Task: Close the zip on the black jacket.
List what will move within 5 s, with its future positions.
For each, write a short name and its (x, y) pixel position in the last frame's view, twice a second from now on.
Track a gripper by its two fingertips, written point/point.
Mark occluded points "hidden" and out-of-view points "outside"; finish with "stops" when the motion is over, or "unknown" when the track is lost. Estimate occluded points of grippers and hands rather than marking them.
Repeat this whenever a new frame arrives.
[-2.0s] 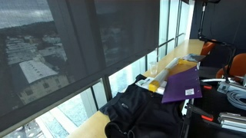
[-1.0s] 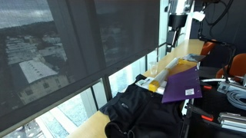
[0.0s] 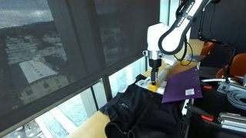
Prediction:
gripper: (156, 78)/(154, 85) (155, 88)/(154, 96) (151, 88)/(150, 96) (150, 90)/(149, 98) (151, 91)/(150, 98) (152, 91)/(149, 98) (152, 91)/(150, 98) (152, 91)/(150, 98) (153, 94)/(153, 97) (151, 94)/(151, 94) (150, 95)/(150, 95)

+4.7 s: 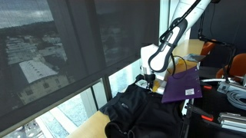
zipper pull: (151, 94) (149, 96) (145, 100) (141, 105) (138, 112) (133, 121) (128, 130) (126, 136) (124, 136) (124, 134) (124, 133)
gripper: (151, 94)/(151, 94) (150, 96)/(149, 96) (146, 100)/(146, 101) (143, 105)/(143, 106) (140, 113)/(140, 113) (135, 121)/(135, 121) (130, 128)/(130, 129) (127, 132)/(127, 133) (125, 133)/(125, 134) (129, 129)/(129, 129) (139, 114)/(139, 117)

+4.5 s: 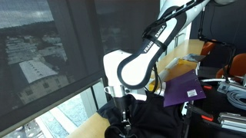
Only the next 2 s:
gripper: (129, 128)/(129, 128) (140, 113)/(140, 116) (146, 92)/(146, 98) (154, 72)/(152, 78) (160, 61)/(157, 66)

